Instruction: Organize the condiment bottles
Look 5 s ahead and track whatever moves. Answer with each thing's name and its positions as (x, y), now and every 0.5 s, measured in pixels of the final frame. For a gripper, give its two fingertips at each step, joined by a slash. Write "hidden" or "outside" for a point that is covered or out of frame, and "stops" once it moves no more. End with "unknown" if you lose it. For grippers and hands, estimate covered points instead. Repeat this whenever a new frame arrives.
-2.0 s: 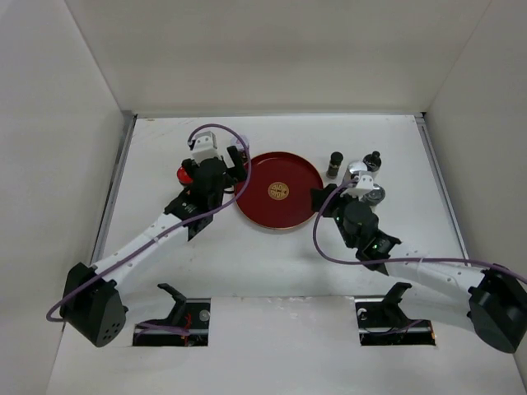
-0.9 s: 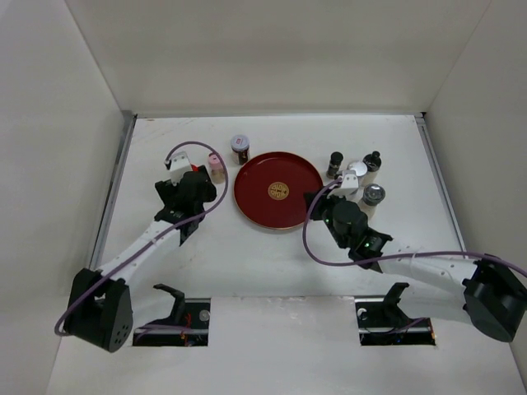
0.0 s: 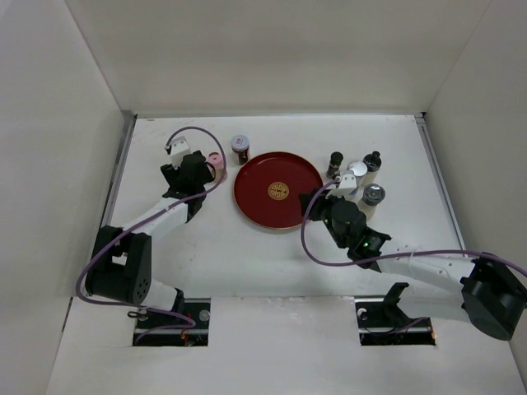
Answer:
red-lidded sauce jar: hidden hidden (240, 175) (275, 159) stops
robot's left gripper: (179, 178)/(198, 170) (186, 184)/(207, 177) (234, 158)/(256, 155) (264, 150)/(283, 150) (260, 138)/(289, 138) (224, 120)/(252, 115) (228, 142)/(253, 141) (229, 144)/(252, 143) (230, 142)/(250, 142) (232, 144)/(250, 143) (235, 137)/(254, 137)
robot's right gripper: (300, 194)/(312, 193) (296, 191)/(317, 190) (310, 187)/(327, 188) (313, 185)/(331, 187) stops

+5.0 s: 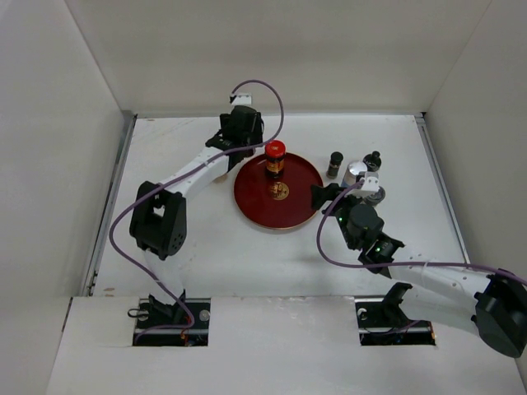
pink-capped spice bottle: (217, 167) (217, 167) (217, 167) (217, 167) (217, 167) hidden (217, 167) (224, 176) (247, 188) (253, 195) (253, 195)
robot's left gripper: (236, 137)/(255, 137) (243, 159)/(262, 160) (246, 160)/(264, 161) (244, 165)/(263, 166) (233, 158)/(262, 158) (199, 159)/(225, 153) (206, 159)/(223, 156) (207, 167)/(221, 165) (243, 179)/(257, 179) (239, 182)/(261, 182) (221, 171)/(240, 168)
robot's right gripper: (312, 184)/(331, 186) (312, 184)/(331, 186) (312, 184)/(331, 186) (313, 184)/(331, 186) (313, 184)/(331, 186) (314, 188)/(321, 189) (308, 189)/(325, 190) (307, 190)/(324, 190) (308, 188)/(325, 189) (305, 188)/(327, 189) (316, 186)/(317, 186)

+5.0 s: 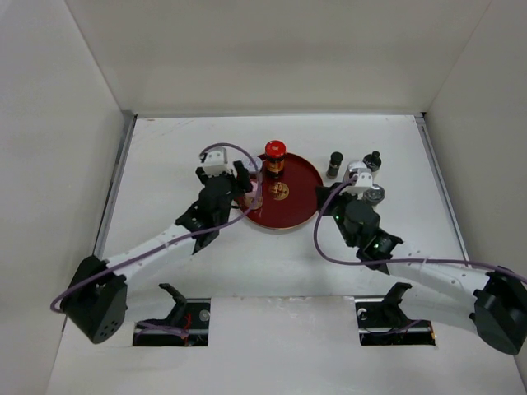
silver-lidded shaker with blue label: (353, 178) (353, 178) (353, 178) (352, 179) (340, 166) (285, 178) (277, 179) stops
small black-capped pepper bottle: (334, 165) (334, 165) (334, 165) (334, 165) hidden (334, 165) (334, 165) (334, 165) (334, 165) (334, 163) (324, 157)
robot's left gripper: (223, 172)/(245, 169) (210, 196)/(216, 194) (209, 196)/(217, 193) (210, 197)/(220, 193) (206, 199)/(220, 193) (202, 200)/(220, 192) stops
robot's right gripper: (316, 186)/(318, 186) (324, 176)/(333, 177) (351, 156)/(379, 164) (346, 168)/(367, 172) (338, 157)/(358, 159) (275, 165)/(294, 161) (266, 172)/(284, 167) (272, 159)/(298, 154) (329, 150)/(353, 154) (329, 156)/(342, 158) (319, 147)/(332, 148)

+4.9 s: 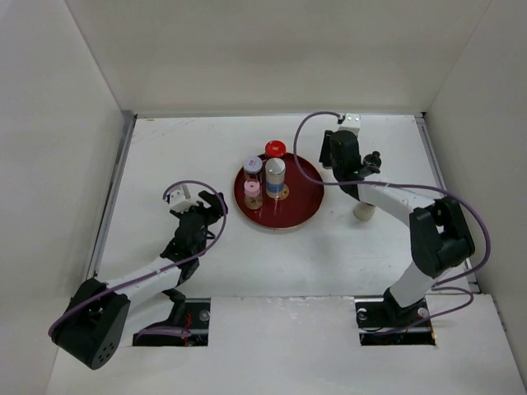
small black-capped pepper bottle: (330, 156) (297, 159) (296, 163) stops
clear-topped salt grinder: (369, 202) (369, 202) (369, 202) (369, 202) (369, 202) (369, 202) (349, 195) (324, 185) (299, 186) (284, 203) (284, 203)
robot's right gripper: (325, 148)/(338, 150) (292, 152)/(304, 151) (289, 158)/(304, 157) (290, 150)/(312, 149) (332, 162)/(354, 166) (366, 185)/(393, 196) (365, 187)/(383, 195) (334, 165)/(354, 169) (288, 173)/(308, 172) (274, 192)/(294, 189) (275, 187)/(303, 183)

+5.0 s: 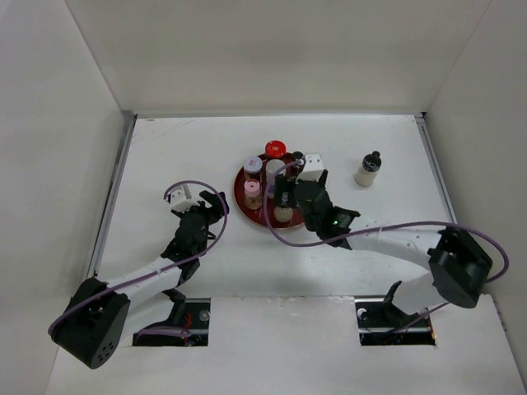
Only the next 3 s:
white bottle with black nozzle cap: (368, 169) hidden (368, 169) (365, 168) (348, 168) (320, 181) (308, 187)
robot's right gripper: (276, 184)/(304, 181) (347, 157)/(371, 165) (361, 154)/(384, 162) (362, 158)/(379, 164) (335, 152)/(354, 157) (302, 173)/(321, 174) (299, 174)/(325, 174)

